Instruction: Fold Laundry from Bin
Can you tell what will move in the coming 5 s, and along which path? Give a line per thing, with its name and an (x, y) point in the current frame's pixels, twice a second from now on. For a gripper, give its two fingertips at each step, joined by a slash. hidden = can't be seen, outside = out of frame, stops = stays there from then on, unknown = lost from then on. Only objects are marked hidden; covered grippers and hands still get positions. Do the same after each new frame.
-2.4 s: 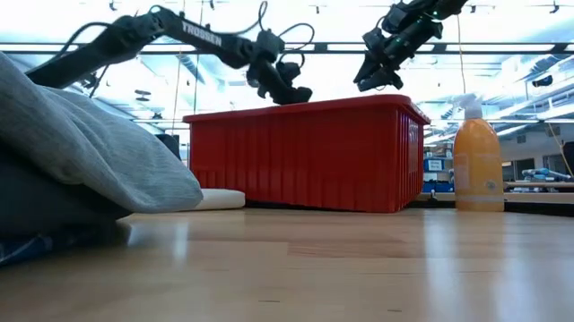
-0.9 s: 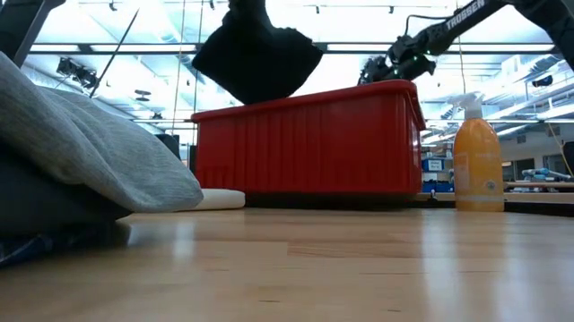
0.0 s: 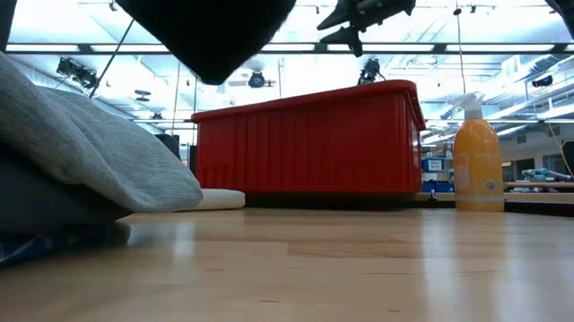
red plastic bin: (311, 143) (311, 143) (311, 143) (311, 143) (311, 143) (311, 143) (311, 143) (317, 146) (324, 148) (328, 150) (331, 150)
black garment: (208, 20) (157, 41) (77, 55) (79, 66) (81, 77) (81, 77) (82, 79) (83, 79) (83, 79) (82, 78) (79, 75)
light gray garment: (90, 146) (90, 146) (91, 150) (91, 155) stops
robot's left gripper: outside outside outside outside outside (39, 55)/outside (26, 74)/outside (51, 85)/outside (66, 94)/(36, 69) outside outside
robot's right gripper: (318, 26)/(320, 39) outside/(317, 15) outside/(333, 3) outside/(333, 1) outside/(334, 3) (320, 1)/(328, 19) (335, 85)/(344, 99) (347, 128)/(354, 139) (326, 103)/(329, 117) (342, 119)/(347, 129) (308, 87)/(313, 102)

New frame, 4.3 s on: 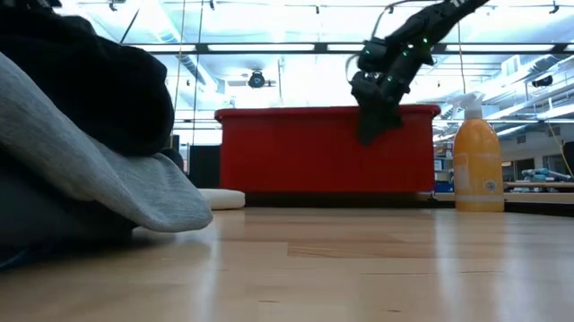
black garment: (83, 79) (80, 76) (76, 72) (74, 70) (78, 73) stops
robot's left gripper: (37, 78)/outside outside outside outside outside outside outside outside outside outside outside
robot's right gripper: (354, 137)/(361, 143) (322, 99)/(326, 112) (299, 75)/(303, 92) (295, 73)/(301, 91) (292, 74)/(299, 91) (291, 75)/(299, 92) (290, 73)/(298, 90) (290, 73)/(298, 90) (290, 75)/(298, 92) (276, 47)/(282, 69) (272, 23)/(280, 52)

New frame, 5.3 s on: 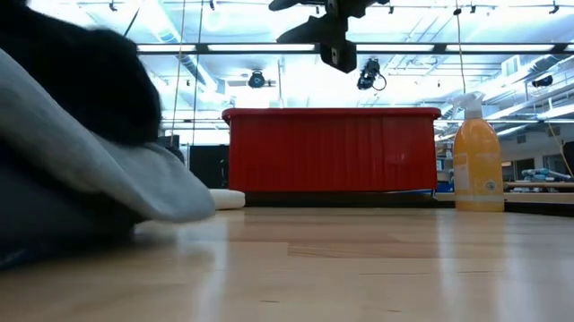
black garment: (78, 73) (170, 89) (269, 130) (269, 130) (269, 130) (269, 130) (275, 124) (272, 124) (267, 128) (267, 128) (274, 128)
light gray garment: (93, 156) (202, 125) (283, 161) stops
dark gray garment: (52, 199) (193, 168) (305, 181) stops
blue plaid garment: (43, 250) (112, 244) (332, 221) stops
robot's left gripper: outside (160, 170)/(149, 163) (264, 124)/(272, 108) (278, 62)/(284, 48) (212, 60)/(216, 49) (187, 54)/(191, 44) (178, 60)/(180, 51) (206, 63)/(212, 55) (231, 119)/(240, 108) (252, 97)/(262, 66) (204, 149)/(220, 120)
robot's right gripper: (276, 8)/(282, 40) outside/(343, 15) outside/(385, 9) (363, 33)/(368, 56) (320, 78)/(324, 91) (312, 112)/(316, 119) (354, 100)/(354, 101) (357, 86)/(358, 99) (357, 61)/(365, 87) (309, 83)/(325, 115) (293, 115)/(305, 155)

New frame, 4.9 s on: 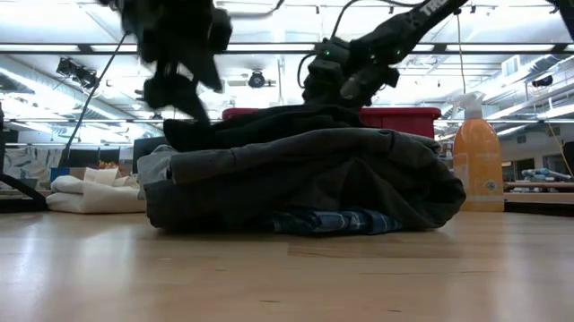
black garment: (267, 128) (290, 122) (295, 116) (296, 120) (296, 113) (298, 118) (296, 117) (298, 113) (301, 110) stops
light gray garment: (283, 161) (292, 157) (301, 152) (302, 151) stops
dark gray garment: (305, 181) (298, 183) (290, 182) (288, 182) (276, 181) stops
blue plaid garment: (332, 221) (316, 224) (300, 225) (298, 224) (281, 224) stops
robot's left gripper: (211, 122)/(222, 90) (196, 175)/(219, 151) (200, 173)/(221, 152) (202, 172)/(223, 152) (208, 171)/(231, 153) (222, 154)/(242, 131) (255, 86)/(269, 59) (267, 93)/(278, 72) (279, 112)/(288, 91) (278, 151)/(284, 121) (278, 127)/(279, 125)
robot's right gripper: (297, 122)/(311, 157) (300, 37)/(302, 95) (300, 66)/(311, 111) (292, 114)/(305, 147) (288, 41)/(290, 91) (291, 113)/(302, 145) (301, 109)/(301, 113) (311, 90)/(311, 97) (310, 89)/(310, 96) (312, 90)/(311, 96) (315, 83)/(316, 94)

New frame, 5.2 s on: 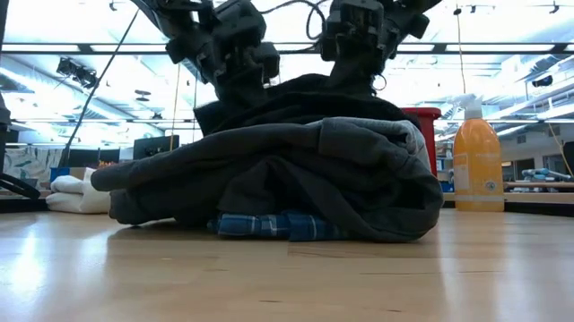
black garment: (303, 109) (292, 98) (289, 92) (289, 84) (287, 88) (285, 91) (283, 74) (283, 57) (290, 80) (297, 103) (303, 121)
robot's left gripper: (277, 121)/(278, 117) (272, 77)/(272, 72) (275, 73)/(275, 68) (281, 68)/(282, 63) (265, 89)/(266, 81) (246, 102)/(254, 71) (221, 58)/(232, 34) (217, 49)/(228, 27) (224, 40)/(233, 20) (218, 51)/(231, 37) (226, 78)/(241, 68)
robot's right gripper: (328, 85)/(330, 103) (335, 54)/(338, 94) (345, 54)/(340, 107) (308, 20)/(301, 76) (297, 79)/(297, 89) (312, 64)/(311, 74) (319, 31)/(317, 41) (298, 23)/(298, 30) (299, 36)/(299, 41) (306, 65)/(307, 69) (305, 112)/(306, 116)

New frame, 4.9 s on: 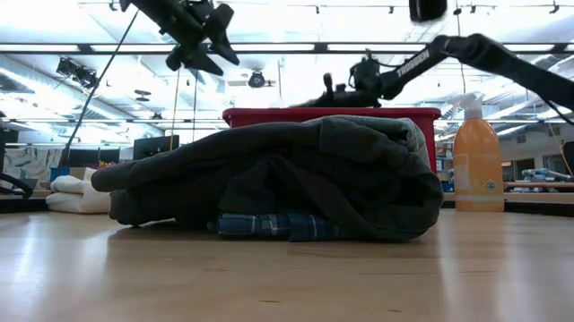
light gray garment: (306, 148) (306, 148) (306, 148) (306, 148) (306, 148) (306, 148) (306, 148) (306, 148) (306, 148) (308, 152) (313, 163)
dark gray garment: (278, 181) (278, 181) (278, 181) (278, 181) (278, 181) (278, 181) (278, 181) (278, 181) (278, 181) (285, 182) (301, 187)
blue plaid garment: (281, 224) (281, 224) (281, 224) (281, 224) (281, 224) (281, 224) (281, 224) (281, 224) (281, 224) (286, 222) (298, 217)
robot's left gripper: (224, 74)/(239, 64) (227, 79)/(242, 70) (227, 80)/(242, 70) (231, 76)/(246, 65) (234, 75)/(248, 63) (238, 72)/(249, 57) (229, 74)/(230, 47) (198, 77)/(190, 44) (235, 118)/(229, 104) (278, 157)/(264, 156) (286, 160)/(289, 164)
robot's right gripper: (304, 101)/(305, 105) (329, 151)/(333, 155) (333, 148)/(346, 162) (343, 148)/(357, 155) (355, 119)/(366, 121) (312, 89)/(318, 99) (302, 71)/(308, 88) (320, 6)/(327, 28) (321, 45)/(332, 69) (394, 51)/(404, 82) (440, 56)/(449, 89)

